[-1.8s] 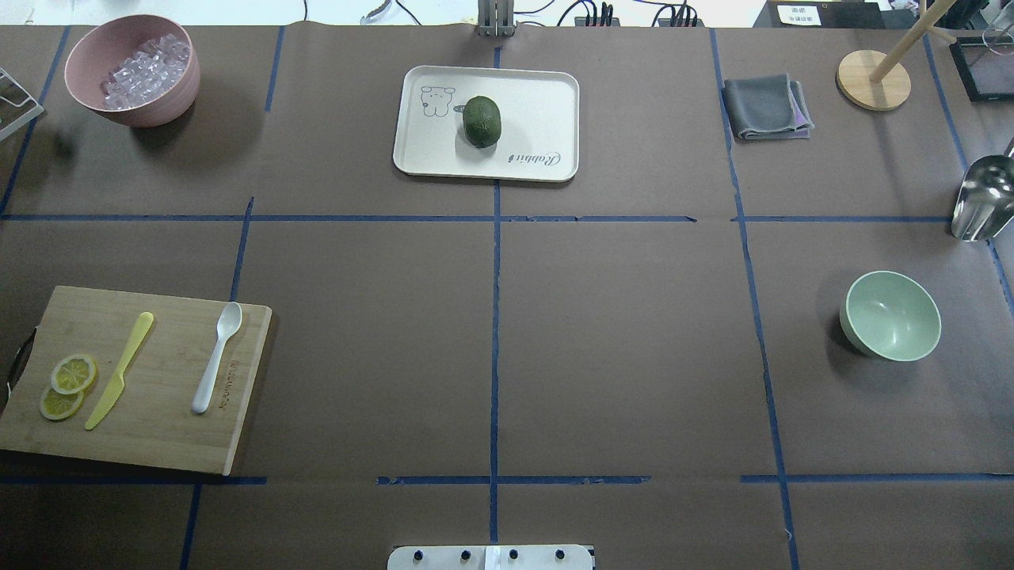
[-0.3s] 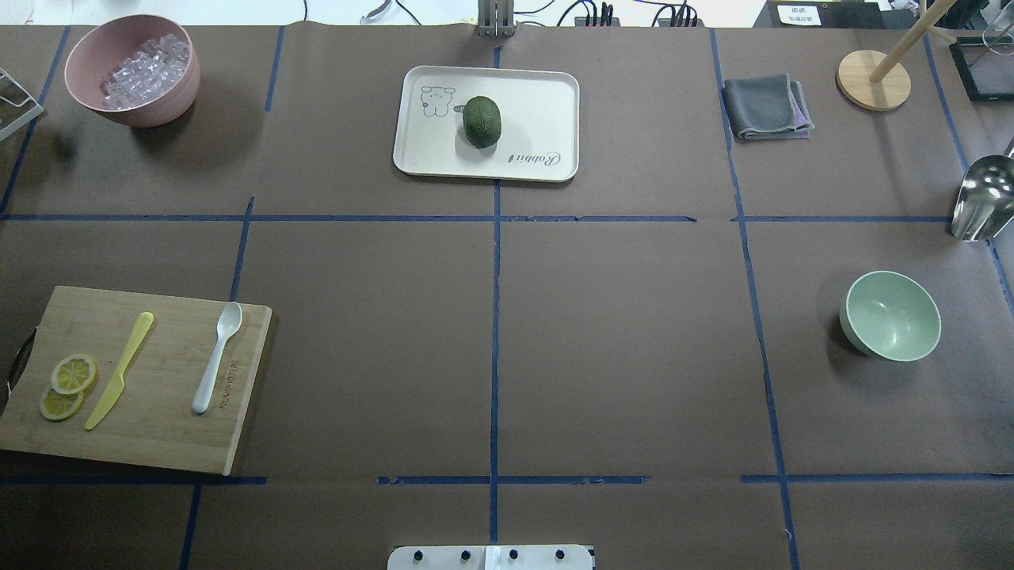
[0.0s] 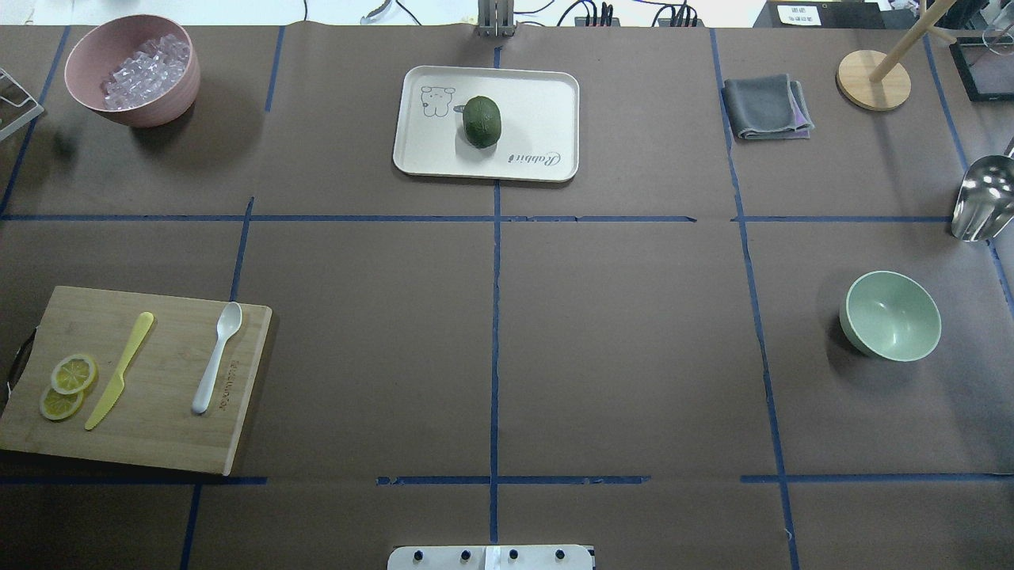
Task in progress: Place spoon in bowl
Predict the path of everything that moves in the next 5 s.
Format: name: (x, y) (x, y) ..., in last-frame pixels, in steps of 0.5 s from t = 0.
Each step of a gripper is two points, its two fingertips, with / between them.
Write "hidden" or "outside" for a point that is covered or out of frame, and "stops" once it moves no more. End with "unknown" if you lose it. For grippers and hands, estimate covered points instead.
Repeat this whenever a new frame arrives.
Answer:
light green bowl: (890, 315) (890, 315) (890, 315) (867, 303) (761, 285) (590, 298) (496, 299) (487, 306) (490, 308) stops
robot's right gripper: outside (938, 303)/(989, 301) (911, 322)/(958, 321) (905, 310)/(915, 310) (791, 290)/(794, 290) (618, 311)/(621, 312) (536, 311)/(539, 312) (530, 319)/(533, 319) (534, 317)/(537, 318) (527, 310)/(566, 320) (615, 262)/(676, 282)

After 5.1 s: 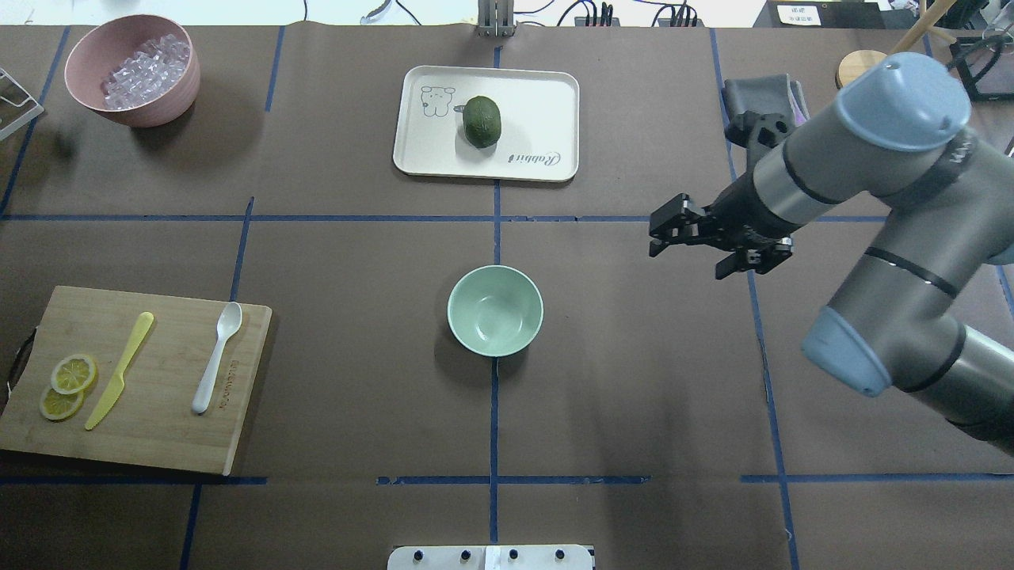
white plastic spoon: (217, 355) (217, 355) (217, 355) (217, 355) (217, 355) (216, 355) (214, 355) (219, 354) (293, 344) (362, 338) (426, 335)
robot's left gripper: outside outside/(24, 296) (112, 299)/(164, 319) (169, 329)/(220, 350) (187, 329)/(238, 346) (200, 336)/(235, 348) (213, 344)/(225, 348) (218, 347)/(226, 349) (258, 342)/(266, 344) (398, 330)/(408, 332) (484, 313)/(493, 314)
robot's right gripper: (653, 253)/(714, 273) (802, 253)/(862, 263) (902, 262)/(963, 265) (1004, 269)/outside outside stops

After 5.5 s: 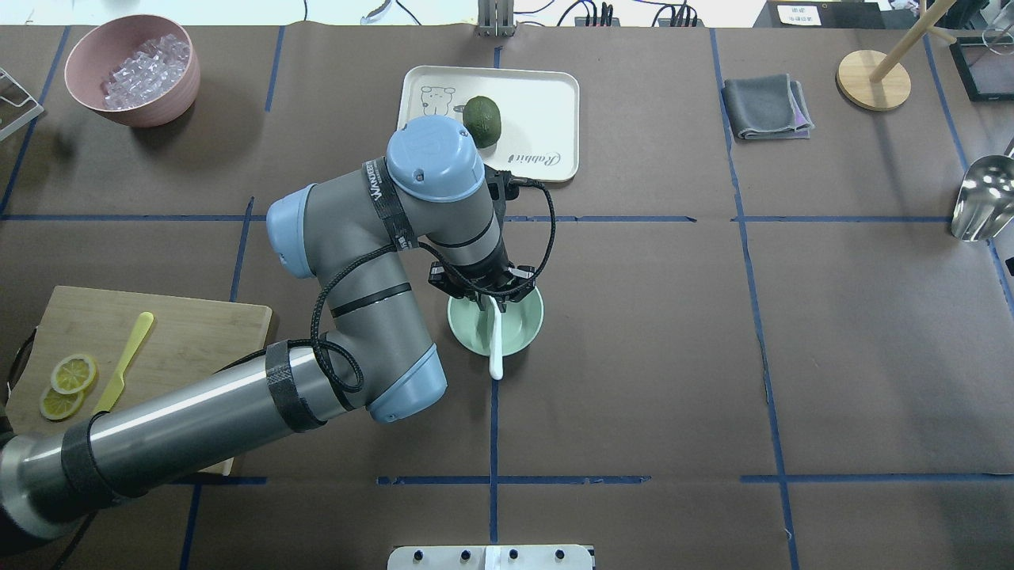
robot's left gripper: (487, 305)/(501, 306) (463, 295)/(513, 298) (342, 280)/(398, 288) (112, 230)/(168, 250) outside outside outside outside outside outside outside
robot's right gripper: outside (1012, 268)/outside outside outside outside outside outside stops

